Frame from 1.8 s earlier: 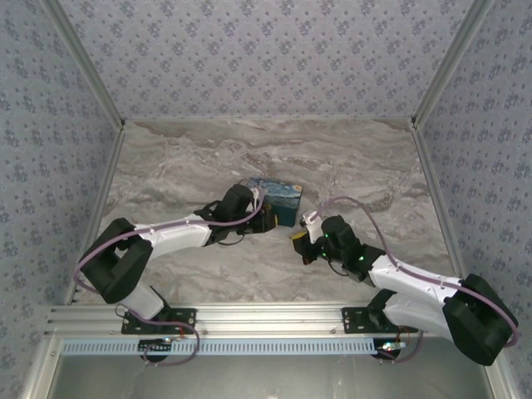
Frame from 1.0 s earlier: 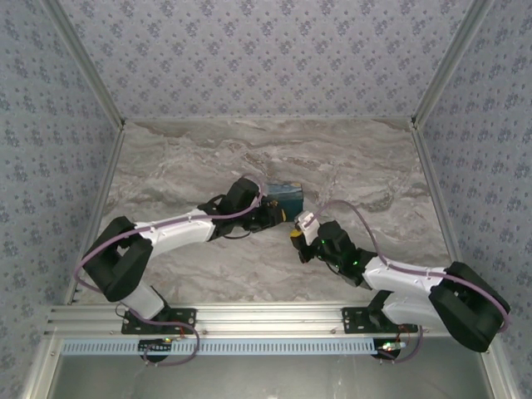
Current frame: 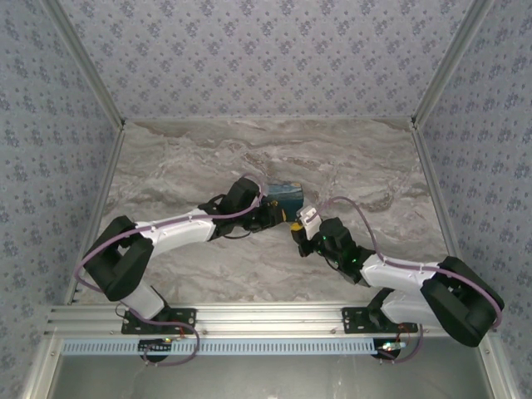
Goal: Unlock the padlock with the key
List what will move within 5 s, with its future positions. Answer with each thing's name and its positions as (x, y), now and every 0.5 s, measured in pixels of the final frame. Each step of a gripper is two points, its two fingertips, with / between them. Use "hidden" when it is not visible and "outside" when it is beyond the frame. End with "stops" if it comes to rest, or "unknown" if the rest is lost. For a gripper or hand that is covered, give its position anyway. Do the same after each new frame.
robot's right gripper: (292, 227)/(292, 227) (290, 227)/(291, 226) (289, 226)/(290, 226) (290, 225)/(290, 225) (288, 224)/(288, 223) (288, 222)/(288, 221) (287, 222)/(287, 221) (286, 220)/(286, 219) (282, 216)/(283, 216) (283, 217)/(284, 217) (285, 226)/(285, 226)

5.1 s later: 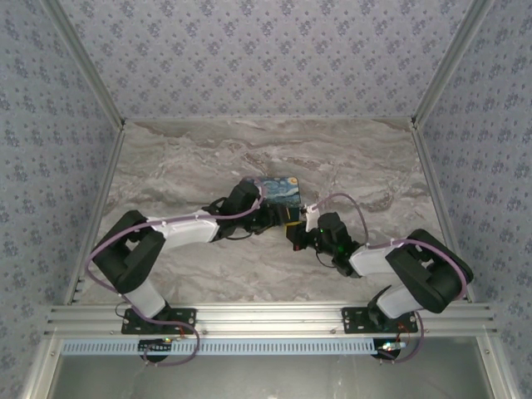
robot's left gripper: (275, 224)/(288, 217) (253, 218)/(268, 211) (251, 228)/(260, 221) (263, 231)/(268, 224) (268, 233)/(271, 227) (272, 230)/(274, 225) (273, 226)/(273, 225) stops
robot's right gripper: (285, 226)/(285, 226) (283, 234)/(284, 234) (279, 234)/(279, 235) (277, 235)/(277, 235) (277, 235)/(277, 235) (276, 234)/(277, 234) (276, 232)/(276, 233) (276, 231)/(282, 233) (287, 220)/(304, 220) (316, 209)/(336, 211) (307, 222)/(334, 211)

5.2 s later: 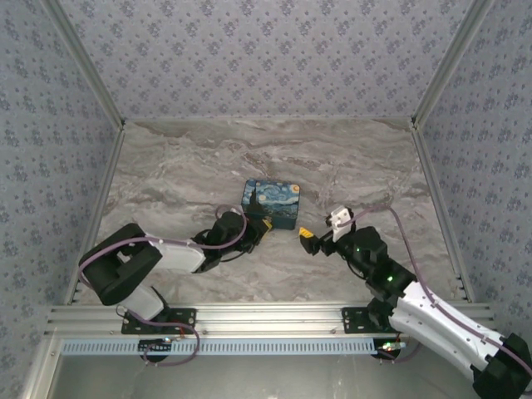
small blue padlock: (268, 227) (267, 227) (267, 226) (267, 226) (267, 226) (267, 225) (267, 225) (267, 224) (266, 222) (267, 221) (278, 221)
robot's right gripper: (302, 228)/(328, 211) (289, 245)/(308, 218) (281, 247)/(291, 226) (273, 242)/(279, 229) (273, 235)/(276, 228) (271, 235)/(273, 231) (273, 231)/(274, 229) (272, 229)/(273, 229) (273, 227)/(273, 226) (273, 227)/(274, 227) (279, 229)/(279, 229)

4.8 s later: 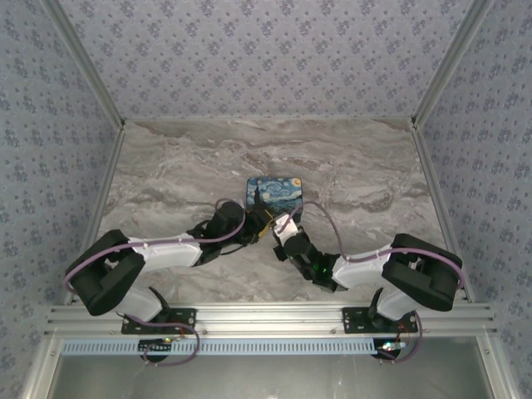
Starry Night tin box: (274, 199) (275, 197) (278, 195) (282, 194) (284, 193) (285, 195) (286, 196) (285, 196) (283, 196) stops
small blue padlock: (274, 222) (283, 219) (288, 218) (293, 216) (298, 215) (300, 217) (302, 218) (302, 219) (299, 219) (296, 219) (294, 219)
small silver key: hidden (283, 227) (290, 225) (296, 224) (300, 223) (303, 224) (306, 226) (304, 226) (301, 227) (297, 228) (293, 228)
robot's left gripper: (267, 225)/(271, 218) (246, 219)/(253, 206) (223, 181)/(234, 164) (233, 186)/(249, 173) (246, 196)/(262, 186) (248, 200)/(262, 192) (246, 202)/(259, 194) (245, 202)/(258, 194) (242, 203)/(256, 195) stops
robot's right gripper: (278, 228)/(278, 228) (284, 228)/(284, 228) (290, 228)/(291, 227) (296, 225)/(296, 225) (302, 223)/(302, 223) (305, 224)/(306, 225) (308, 227)/(308, 228) (305, 224)/(310, 229) (304, 219)/(322, 228) (293, 214)/(309, 218) (287, 213)/(300, 215)

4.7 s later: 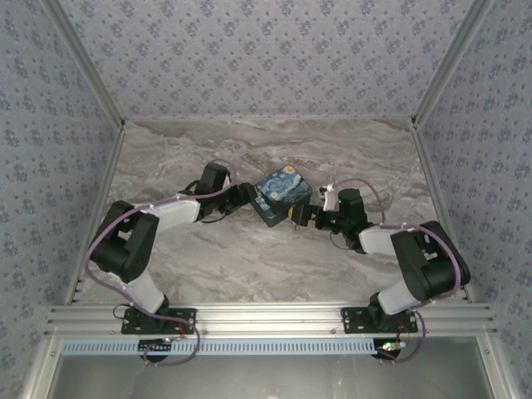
small blue padlock: (295, 219) (293, 219) (291, 219) (289, 219) (289, 220) (290, 221) (291, 221) (292, 219) (293, 214) (293, 211) (294, 208)
small silver key: (295, 228) (292, 227) (289, 227) (287, 227) (288, 228) (290, 229) (291, 229) (292, 228) (292, 224) (291, 220) (292, 216)
robot's right gripper: (290, 212)/(306, 214) (285, 211)/(297, 212) (282, 210)/(291, 211) (285, 212)/(291, 213) (286, 213)/(291, 214) (288, 214)/(291, 215) (290, 215)/(291, 215) (293, 213)/(293, 213) (294, 208)/(294, 209) (295, 206)/(295, 206) (297, 201)/(297, 201)

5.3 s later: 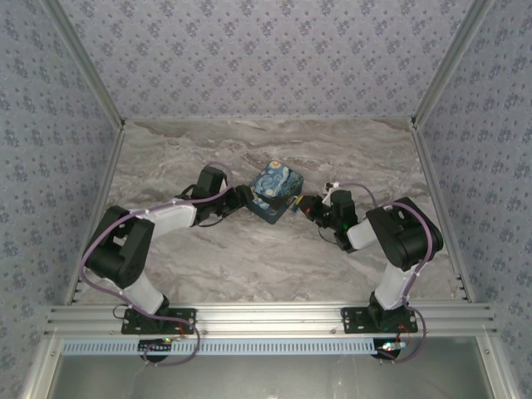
small blue padlock: (295, 206) (296, 220) (296, 233) (298, 247) (301, 253) (301, 256) stops
small silver key: (293, 214) (295, 228) (297, 242) (300, 256) (303, 262) stops
robot's left gripper: (238, 206)/(251, 198) (236, 206)/(249, 197) (227, 200)/(241, 192) (217, 193)/(234, 183) (183, 205)/(207, 192) (177, 216)/(201, 202) (177, 218)/(202, 205) (180, 218)/(205, 205) (167, 198)/(196, 190) (149, 201)/(179, 193) (146, 198)/(176, 192)
robot's right gripper: (298, 200)/(298, 200) (306, 198)/(306, 198) (301, 214)/(301, 214) (297, 242)/(298, 242) (301, 249)/(302, 249) (300, 252)/(301, 252) (297, 251)/(300, 251) (297, 233)/(309, 232) (340, 191)/(368, 199) (371, 198)/(400, 208) (364, 195)/(393, 202)

